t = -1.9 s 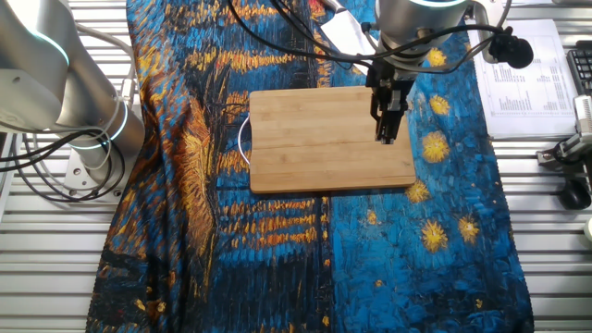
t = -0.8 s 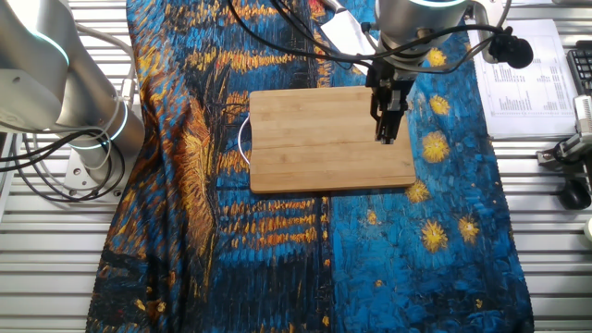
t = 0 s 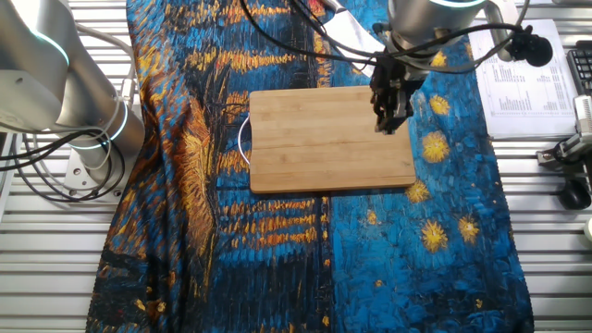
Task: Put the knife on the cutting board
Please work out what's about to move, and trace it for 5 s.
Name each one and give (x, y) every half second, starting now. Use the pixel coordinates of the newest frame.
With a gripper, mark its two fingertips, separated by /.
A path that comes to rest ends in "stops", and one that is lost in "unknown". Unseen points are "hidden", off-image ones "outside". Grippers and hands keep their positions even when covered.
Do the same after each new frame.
gripper: (376, 99)/(381, 130) (376, 111)/(377, 119) (378, 111)/(378, 111) (376, 97)/(376, 97) (372, 84)/(372, 84) (374, 82)/(374, 82) (373, 82)/(373, 82) (373, 76)/(373, 76) (367, 46)/(367, 46) (364, 39)/(364, 39) (363, 39)/(363, 39)

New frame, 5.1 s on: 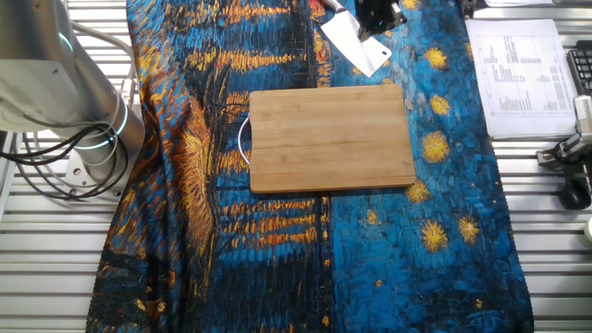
gripper: (363, 38)/(363, 38) (359, 29)/(359, 29) (361, 20)/(361, 20) (361, 18)/(361, 18) (352, 7)/(359, 6) outside (351, 0)/(351, 0) outside (338, 1)/outside (333, 2)/outside (332, 2)/outside

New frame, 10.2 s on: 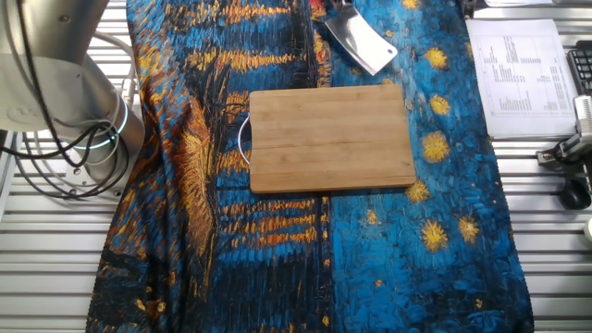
steel cleaver knife: (355, 31) (357, 37) (358, 45) (357, 58) (353, 61) (354, 70) (355, 78) (356, 86) (353, 89) (353, 95) (357, 109)
gripper: (339, 8)/(346, 5) (340, 15)/(348, 12) (340, 25)/(348, 21) (338, 36)/(346, 32) (337, 36)/(346, 33) (337, 37)/(345, 34) (337, 47)/(345, 44) (339, 60)/(347, 56) (338, 59)/(347, 55) (337, 65)/(346, 61) (338, 82)/(347, 77)

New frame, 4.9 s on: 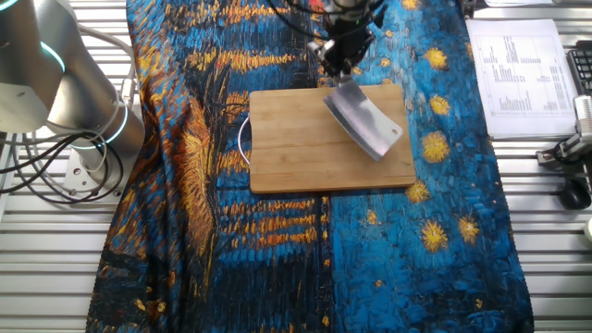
steel cleaver knife: (356, 108) (358, 114) (360, 119) (360, 122) (359, 123) (357, 125) (354, 125) (351, 126) (352, 130) stops
gripper: (338, 81)/(346, 77) (346, 89)/(354, 84) (344, 95)/(352, 90) (338, 98)/(345, 92) (334, 101)/(341, 94) (333, 100)/(340, 94) (332, 100)/(339, 94) (326, 103)/(332, 97) (324, 109)/(330, 102) (330, 110)/(336, 103) (331, 110)/(336, 103)

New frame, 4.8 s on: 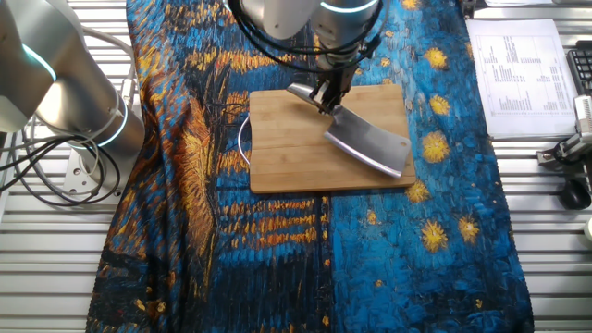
gripper: (330, 111)/(335, 104) (331, 111)/(336, 104) (330, 111)/(339, 100) (335, 107)/(347, 95) (340, 97)/(352, 90) (350, 85)/(350, 85) (353, 80)/(353, 80) (355, 77)/(355, 77) (355, 76)/(355, 76) (359, 82)/(359, 82) (368, 100)/(368, 100)

